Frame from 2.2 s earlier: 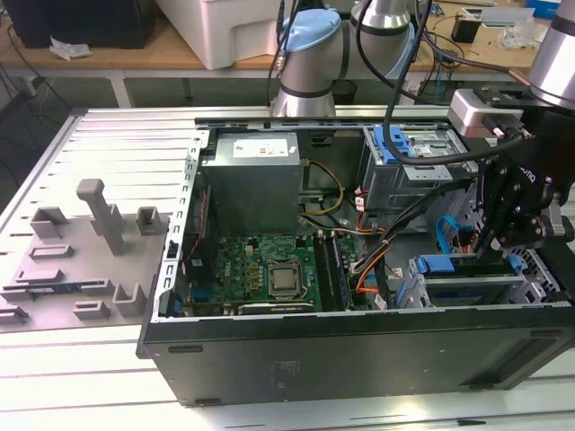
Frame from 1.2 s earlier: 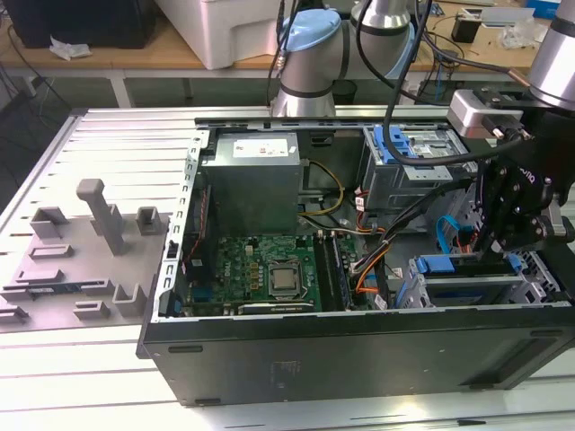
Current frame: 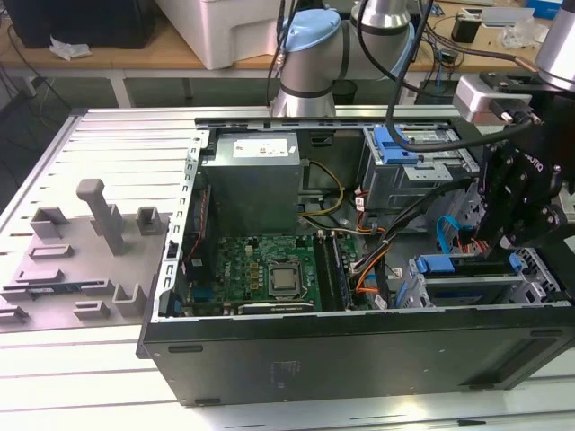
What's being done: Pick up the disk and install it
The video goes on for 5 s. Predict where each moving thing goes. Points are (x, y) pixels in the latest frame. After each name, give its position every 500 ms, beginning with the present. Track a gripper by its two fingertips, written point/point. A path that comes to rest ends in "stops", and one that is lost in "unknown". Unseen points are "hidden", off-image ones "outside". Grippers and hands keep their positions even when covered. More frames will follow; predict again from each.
gripper: (487, 237)/(497, 254) (489, 234)/(499, 251) (490, 231)/(501, 248) (490, 230)/(502, 247) (492, 226)/(504, 243) (493, 226)/(505, 243) (493, 226)/(505, 244) (493, 226)/(504, 243) (485, 217)/(497, 233) (481, 217)/(493, 233) (473, 215)/(485, 231)

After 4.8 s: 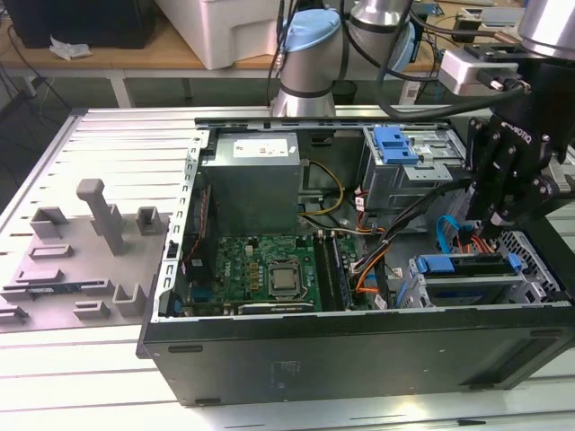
gripper: (477, 216)/(489, 232) (465, 210)/(476, 225) (461, 208)/(473, 223) (461, 209)/(473, 224) (462, 209)/(473, 224) (464, 213)/(476, 229) (464, 215)/(476, 231) (464, 217)/(475, 232) (466, 223)/(471, 229) stops

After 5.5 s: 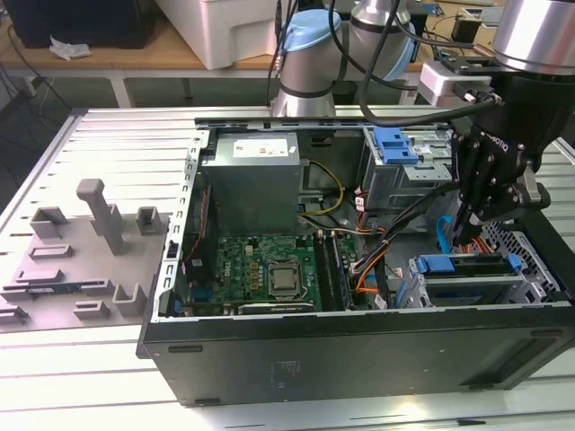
gripper: (465, 228)/(468, 233) (465, 229)/(468, 233) (465, 229)/(468, 233) (466, 230)/(469, 234) (471, 232)/(474, 236) (474, 235)/(477, 239) stops

